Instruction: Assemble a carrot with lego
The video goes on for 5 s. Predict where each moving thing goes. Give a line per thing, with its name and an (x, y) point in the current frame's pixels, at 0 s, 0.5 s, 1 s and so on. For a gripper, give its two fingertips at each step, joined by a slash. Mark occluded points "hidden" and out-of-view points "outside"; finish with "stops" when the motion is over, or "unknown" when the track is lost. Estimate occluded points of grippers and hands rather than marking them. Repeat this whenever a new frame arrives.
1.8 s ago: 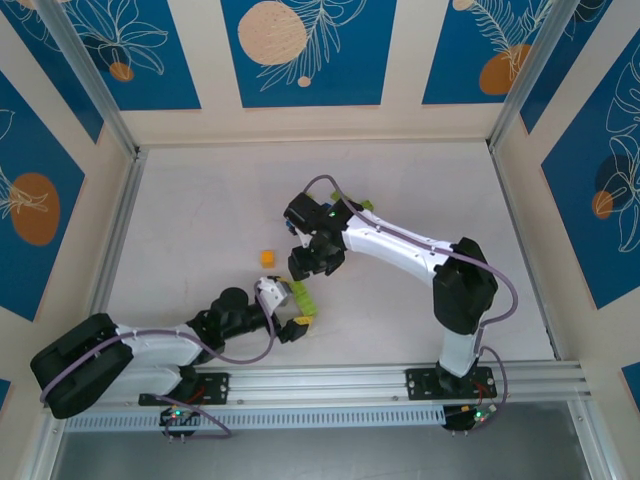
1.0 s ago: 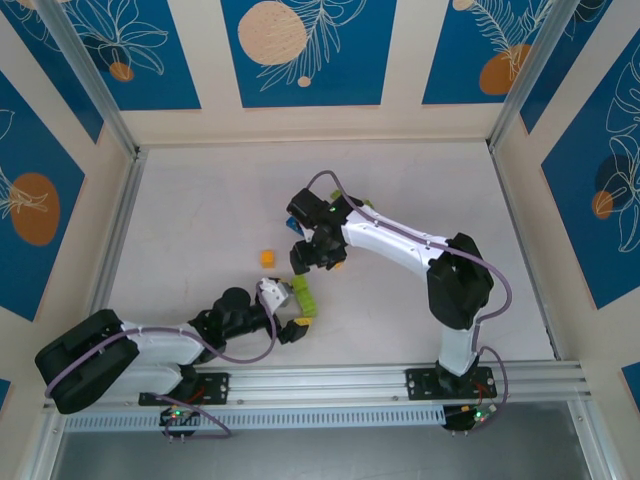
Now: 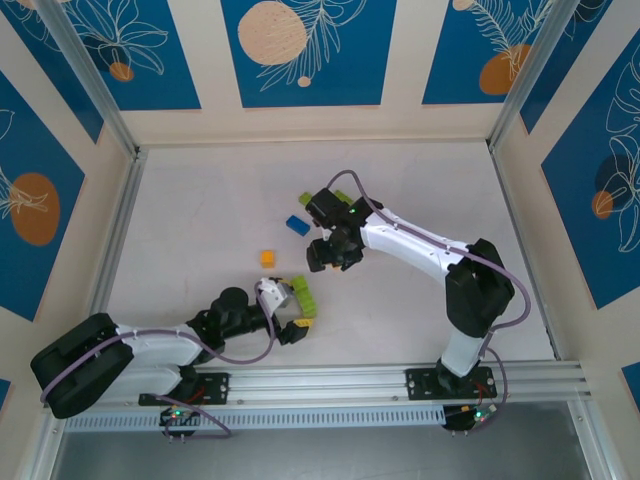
robot's right gripper: (318, 266)/(340, 260) (304, 268)/(325, 262) (295, 270)/(316, 262) (299, 267)/(321, 259) (314, 272)/(336, 265) (320, 263)/(343, 257) (328, 265)/(352, 260) (323, 272)/(346, 267) (314, 272)/(338, 267) (303, 270)/(325, 263) (297, 283)/(318, 273)

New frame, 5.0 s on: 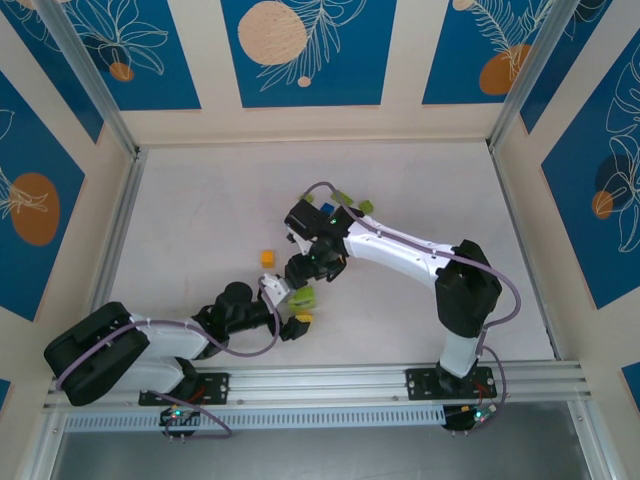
small green lego brick: hidden hidden (336, 229) (336, 229) (336, 229) (337, 229) (337, 229) (339, 245) (321, 269) (323, 281) (323, 282)
robot's left gripper: (294, 287)/(312, 315) (294, 287)/(311, 314) (296, 288)/(312, 312) (295, 288)/(309, 308) (298, 290)/(308, 305) (301, 293)/(308, 303) (301, 292)/(308, 303) (302, 292)/(309, 302) stops
robot's right gripper: (297, 283)/(318, 274) (318, 249)/(341, 242) (333, 227)/(353, 219) (327, 224)/(345, 216) (327, 224)/(344, 216) (328, 229)/(344, 221) (331, 230)/(340, 226) (337, 240)/(347, 238) (314, 268)/(325, 266) (313, 281)/(324, 279) (314, 282)/(325, 280)

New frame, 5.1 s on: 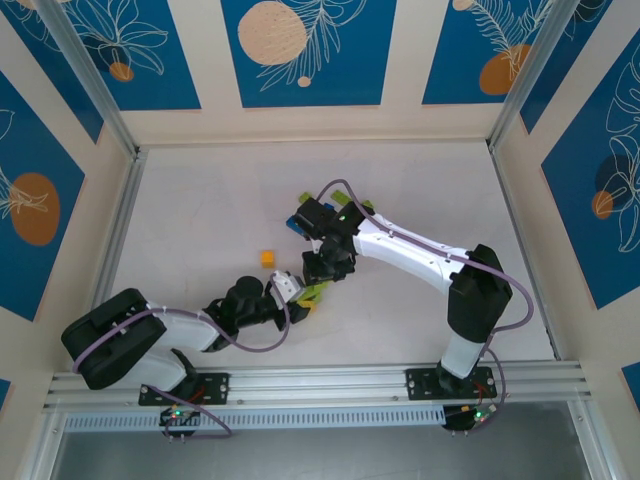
small green lego brick: (323, 282) (322, 282) (322, 283) (321, 284) (320, 286) (319, 287) (319, 287) (319, 288) (321, 288) (322, 291) (319, 298)
robot's left gripper: (306, 292)/(313, 302) (307, 292)/(313, 302) (308, 292)/(313, 302) (308, 292)/(314, 302) (308, 292)/(314, 302) (308, 292)/(314, 302) (308, 292)/(314, 302) (308, 292)/(314, 302) (306, 289)/(316, 307) (301, 284)/(318, 314) (299, 279)/(317, 309)
robot's right gripper: (314, 282)/(325, 280) (315, 282)/(326, 279) (316, 281)/(327, 279) (319, 283)/(330, 279) (317, 282)/(328, 279) (316, 284)/(327, 280) (316, 285)/(327, 281) (313, 288)/(332, 281) (314, 290)/(336, 282) (312, 291)/(337, 283) (306, 296)/(330, 288)

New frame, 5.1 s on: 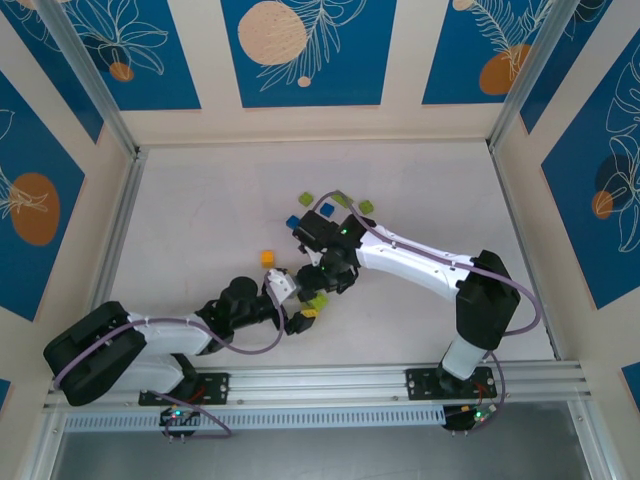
robot's left gripper: (299, 279)/(317, 309) (299, 280)/(317, 310) (299, 282)/(317, 312) (299, 283)/(317, 313) (298, 284)/(316, 314) (298, 285)/(316, 314) (298, 284)/(315, 314) (290, 283)/(310, 311) (274, 285)/(296, 311) (271, 290)/(294, 314) (271, 291)/(295, 316)
robot's right gripper: (306, 296)/(330, 288) (307, 295)/(331, 286) (309, 289)/(332, 281) (309, 290)/(332, 281) (308, 292)/(330, 284) (309, 292)/(332, 284) (309, 285)/(333, 275) (311, 295)/(334, 283) (305, 306)/(327, 290) (304, 308)/(325, 292) (307, 313)/(323, 297)

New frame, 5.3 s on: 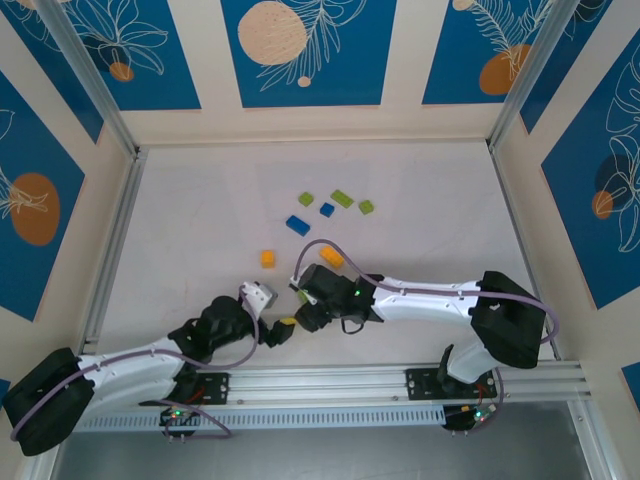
green and orange lego assembly: (308, 299) (302, 296) (359, 249) (397, 219) (404, 215) (411, 211) stops
robot's left gripper: (271, 294)/(294, 318) (272, 293)/(295, 317) (272, 292)/(296, 316) (274, 293)/(297, 317) (275, 293)/(298, 317) (275, 292)/(299, 316) (276, 292)/(299, 316) (276, 292)/(300, 316) (235, 259)/(269, 271) (183, 264)/(222, 261) (183, 268)/(221, 264)
robot's right gripper: (303, 315)/(318, 298) (306, 310)/(314, 301) (358, 240)/(369, 238) (394, 224)/(400, 230) (411, 204)/(415, 212) (411, 208)/(414, 217) (411, 208)/(418, 221) (410, 210)/(422, 223) (336, 214)/(356, 215) (274, 236)/(293, 229) (274, 255)/(288, 235)

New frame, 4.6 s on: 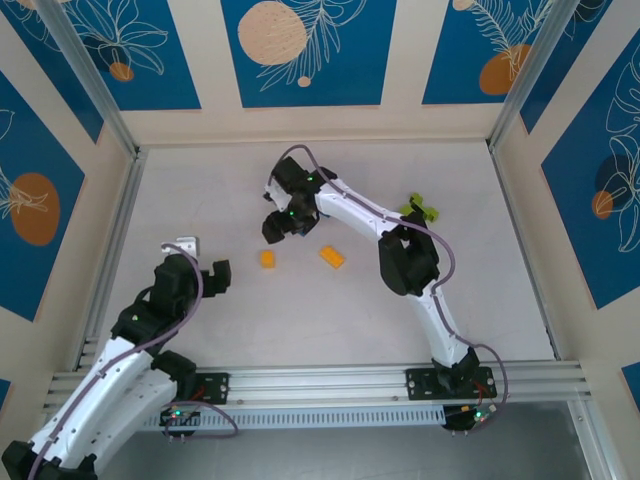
small orange lego brick: (267, 258) (267, 258) hidden hidden hidden hidden hidden (297, 316) stops
robot's right gripper: (272, 239)/(291, 230) (272, 256)/(285, 234) (265, 271)/(271, 248) (264, 272)/(268, 257) (278, 283)/(281, 274) (294, 323)/(297, 311) (296, 328)/(301, 303) (310, 256)/(323, 235) (321, 254)/(334, 239) (327, 257)/(338, 244) (330, 263)/(342, 251)

